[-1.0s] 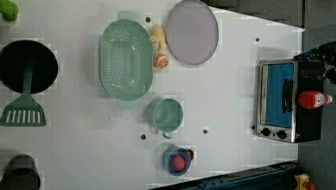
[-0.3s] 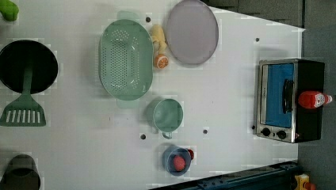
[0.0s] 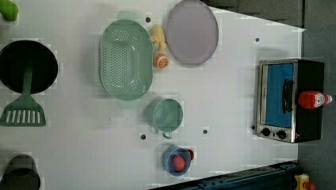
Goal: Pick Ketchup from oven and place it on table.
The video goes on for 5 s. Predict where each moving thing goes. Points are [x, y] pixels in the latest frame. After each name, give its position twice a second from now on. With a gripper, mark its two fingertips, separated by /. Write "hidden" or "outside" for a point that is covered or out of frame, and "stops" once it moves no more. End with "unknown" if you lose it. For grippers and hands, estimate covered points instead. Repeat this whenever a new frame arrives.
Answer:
red ketchup bottle: [313, 100] [313, 100] [314, 100] [315, 101] [318, 102] [322, 99] [332, 92] [312, 78] [284, 66] [261, 77] [237, 87]
black robot gripper: outside outside [326, 89]/[327, 110] [308, 93]/[314, 113] [312, 93]/[318, 111] [316, 91]/[322, 109] outside outside [272, 72]/[280, 83] [250, 79]/[259, 92] [228, 86]/[238, 100]

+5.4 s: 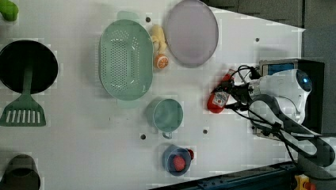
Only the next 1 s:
black robot gripper: [212, 92]/[223, 107] [244, 69]/[257, 88] [297, 55]/[307, 79]

